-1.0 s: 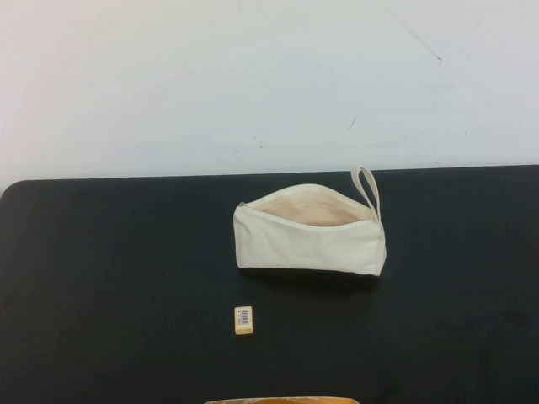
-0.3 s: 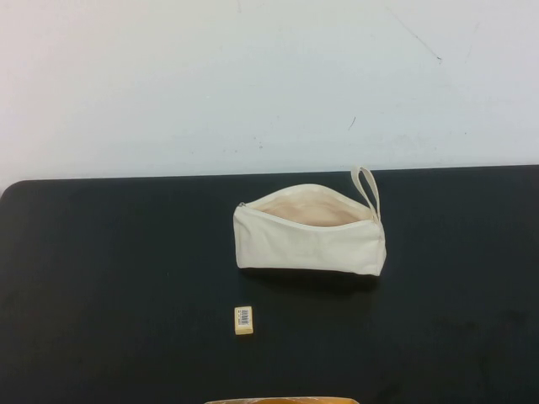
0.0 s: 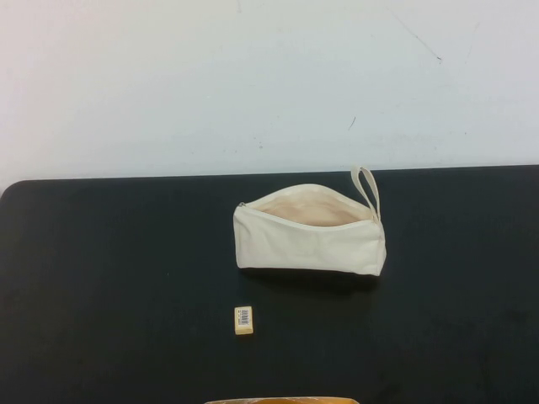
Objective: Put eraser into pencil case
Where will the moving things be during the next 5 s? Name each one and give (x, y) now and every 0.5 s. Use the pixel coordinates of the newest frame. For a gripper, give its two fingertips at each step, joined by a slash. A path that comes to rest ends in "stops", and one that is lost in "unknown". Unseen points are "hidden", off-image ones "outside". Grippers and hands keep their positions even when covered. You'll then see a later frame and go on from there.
small yellow eraser with barcode: (243, 321) (243, 321) (243, 321) (243, 321) (243, 321) (243, 321) (243, 321) (239, 321) (234, 309) hidden hidden
robot's left gripper: outside outside outside outside outside (185, 284)/(185, 284) (228, 302)/(263, 309) (239, 311)/(265, 317) (241, 299)/(255, 303) (284, 149)/(300, 152) (280, 158)/(319, 167)

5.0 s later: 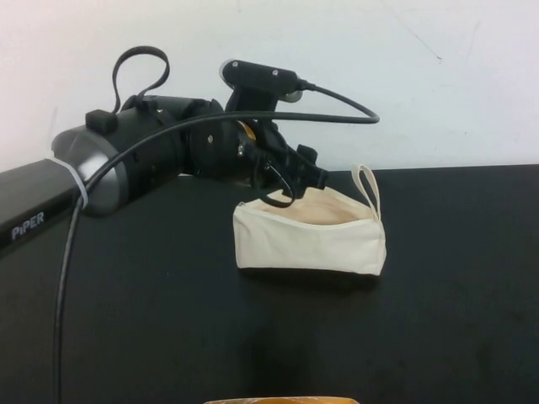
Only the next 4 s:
robot's left gripper: (280, 158)/(319, 167) (246, 14)/(247, 14) outside outside outside outside outside stops

